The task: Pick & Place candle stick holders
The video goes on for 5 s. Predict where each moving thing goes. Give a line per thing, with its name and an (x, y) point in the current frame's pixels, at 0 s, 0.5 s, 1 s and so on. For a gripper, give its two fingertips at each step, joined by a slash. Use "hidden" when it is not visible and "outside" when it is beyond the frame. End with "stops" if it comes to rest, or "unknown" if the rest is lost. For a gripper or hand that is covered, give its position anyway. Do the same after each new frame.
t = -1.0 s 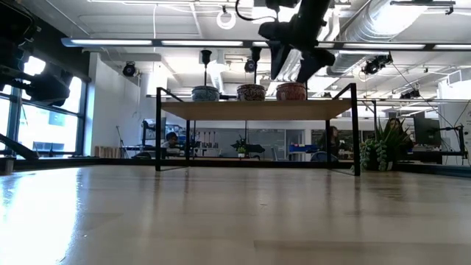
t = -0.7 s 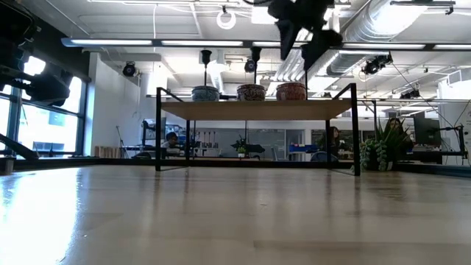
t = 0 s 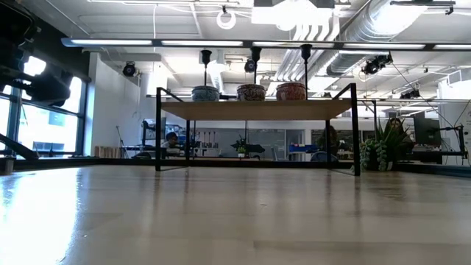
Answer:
robot's left gripper: (70, 83)/outside (76, 76)/(9, 53) (107, 57)/(84, 42) (107, 23)/(106, 22) (92, 1)/(92, 1) (89, 25)/(89, 25) (82, 43)/(82, 43) (79, 43)/(79, 43) (75, 38)/(75, 37) (81, 30)/(81, 30) (100, 38)/(100, 38)
robot's right gripper: outside outside outside outside outside outside (413, 22)/(413, 22) (415, 20)/(415, 20) (421, 27)/(421, 27) (414, 32)/(414, 32) (415, 33)/(415, 33)

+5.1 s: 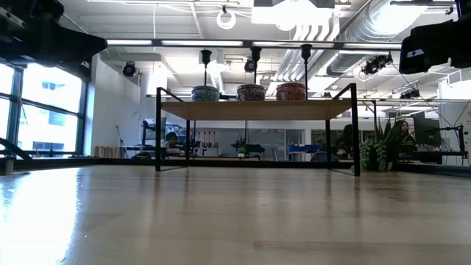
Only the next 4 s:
robot's left gripper: (107, 43)/(107, 43) (118, 48)/(118, 48) (123, 62)/(123, 62) stops

